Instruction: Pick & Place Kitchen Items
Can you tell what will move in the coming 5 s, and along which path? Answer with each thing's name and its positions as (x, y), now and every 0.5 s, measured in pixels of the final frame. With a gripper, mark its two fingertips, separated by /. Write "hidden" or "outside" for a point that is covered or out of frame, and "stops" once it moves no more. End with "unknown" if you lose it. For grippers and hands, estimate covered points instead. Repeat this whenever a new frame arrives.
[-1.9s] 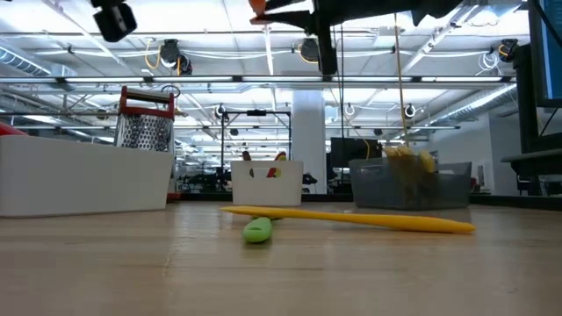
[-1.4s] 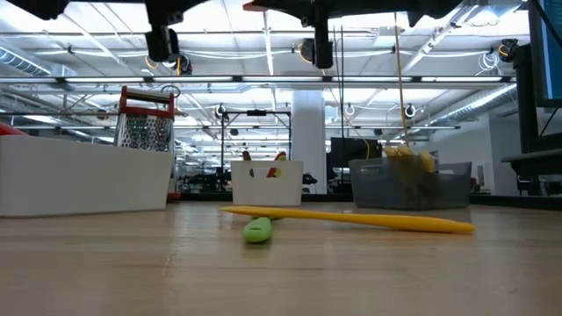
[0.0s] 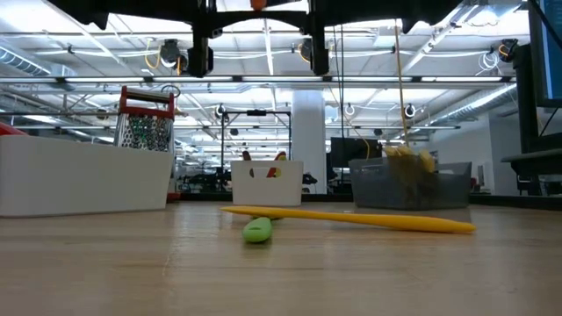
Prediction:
orange spatula: (258, 4) (206, 38) (120, 64) (73, 83) (64, 111) (60, 121) hidden hidden hidden hidden hidden
robot's left gripper: (270, 10)/outside (246, 38)/(246, 36) (134, 78)/(135, 77) (38, 82)/(39, 82) (21, 110)/(22, 110) (31, 120)/(32, 119) (23, 122)/(28, 120) (33, 112)/(42, 108) (139, 66)/(144, 52) (138, 28)/(140, 10) (137, 25)/(138, 8)
robot's right gripper: (256, 8)/(256, 9) (256, 2)/(257, 18) (278, 12)/(279, 37) (277, 12)/(276, 35) (277, 12)/(276, 35) (277, 12)/(276, 35) (277, 13)/(276, 35) (283, 7)/(280, 29) outside/(281, 2) (322, 18)/(317, 26) (374, 58)/(359, 78)

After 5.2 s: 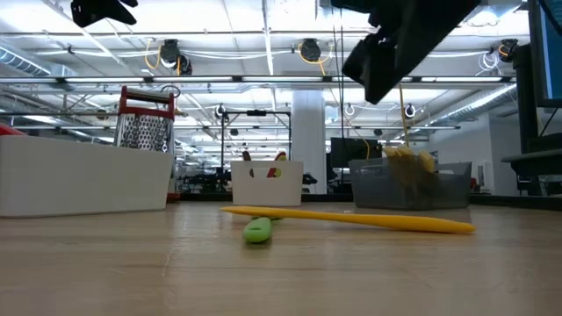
yellow spatula: (349, 219) (349, 219) (349, 219) (350, 219) (349, 220) (324, 217) (315, 117) hidden hidden hidden hidden
robot's left gripper: (138, 25)/(138, 8) (138, 25)/(137, 9) (138, 24)/(136, 9) (137, 23)/(134, 7) (137, 23)/(135, 7) (137, 24)/(135, 7) (138, 23)/(136, 6) (160, 9)/outside outside outside outside
robot's right gripper: (395, 74)/(371, 101) (403, 123)/(384, 150) (393, 178)/(384, 198) (339, 227)/(341, 231) (318, 240)/(321, 237) (319, 258)/(320, 258) (287, 133)/(288, 134) outside outside outside outside

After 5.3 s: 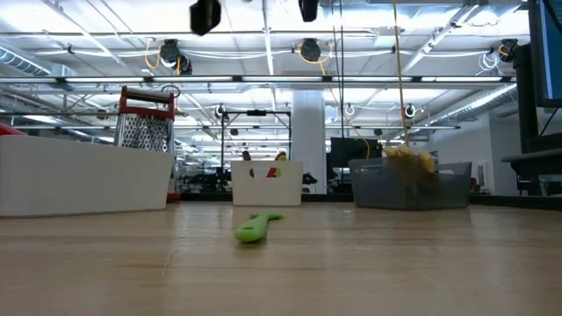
yellow spatula: hidden hidden (86, 74) (76, 93) (66, 112) (56, 126) (51, 136) (51, 149) stops
robot's left gripper: outside (181, 70)/(182, 69) (38, 89)/(39, 88) (31, 93)/(32, 93) (11, 109)/(11, 109) outside outside (34, 99)/(46, 94) (152, 35)/(158, 13) (150, 18)/outside (148, 17)/outside
robot's right gripper: outside outside/(275, 5) outside/(276, 1) outside/(275, 2) outside/(275, 2) outside/(275, 2) outside/(275, 2) outside/(280, 9) outside/(278, 1) (269, 29)/(276, 48) (242, 113)/(256, 128)

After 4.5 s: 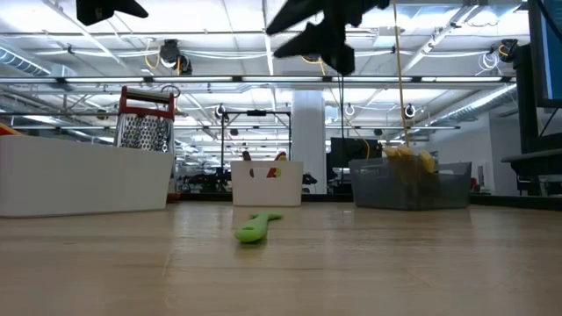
green spatula: (257, 226) (257, 226) (257, 226) (252, 227) (239, 228) (226, 229) (218, 228) stops
robot's left gripper: (150, 18)/outside (148, 17)/outside (146, 15)/outside (143, 15)/outside (143, 15)/outside (144, 15)/outside (144, 15)/outside (144, 15)/outside (134, 22)/outside (210, 93)/(222, 68) (227, 152)/(255, 130)
robot's right gripper: (269, 29)/(276, 48) (242, 113)/(256, 128) (240, 158)/(259, 172) (254, 167)/(276, 181) (243, 245)/(267, 258) (292, 279)/(308, 284) (310, 283)/(312, 283) (324, 266)/(324, 266) (297, 130)/(297, 130) (335, 53)/(335, 53) (386, 30)/(386, 31)

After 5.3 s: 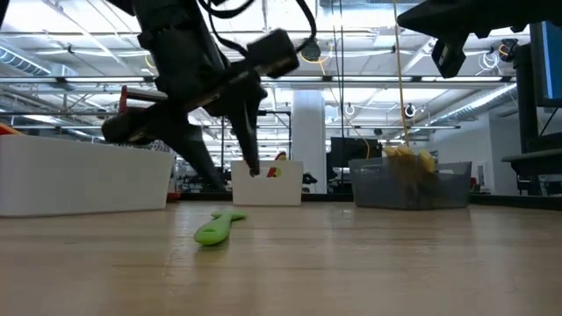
green spatula: (219, 227) (219, 227) (219, 227) (219, 227) (219, 227) (219, 227) (219, 227) (214, 226) (204, 218) (174, 47) (97, 59)
robot's left gripper: (222, 185)/(255, 169) (220, 187)/(251, 178) (221, 188)/(251, 180) (214, 190)/(264, 176) (207, 192)/(271, 173) (203, 206)/(267, 191) (193, 240)/(244, 236) (202, 238)/(228, 237) (231, 228)/(233, 227) (215, 87)/(216, 87) (111, 87)/(112, 87)

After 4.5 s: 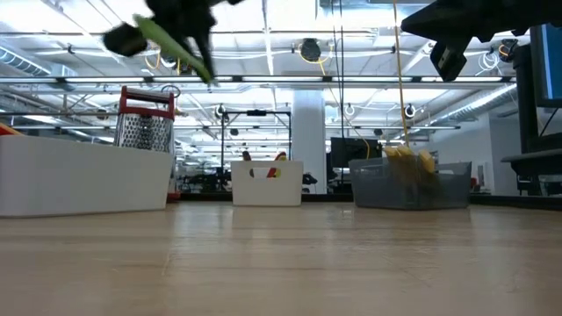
green spatula: (174, 47) (97, 59) (67, 78) (68, 102) (67, 117) (63, 127) (60, 137) (56, 141) (52, 145) stops
robot's left gripper: (215, 87)/(216, 87) (111, 87)/(112, 87) (110, 116)/(111, 117) (104, 138)/(104, 138) (98, 148)/(99, 148) (98, 159)/(98, 159) (97, 159)/(98, 160) (97, 159)/(98, 160) (93, 155)/(99, 162) (78, 142)/(81, 151) (114, 95)/(131, 95)
robot's right gripper: (401, 26)/(401, 27) (401, 27)/(401, 27) (397, 32)/(397, 33) (396, 35)/(396, 35) stops

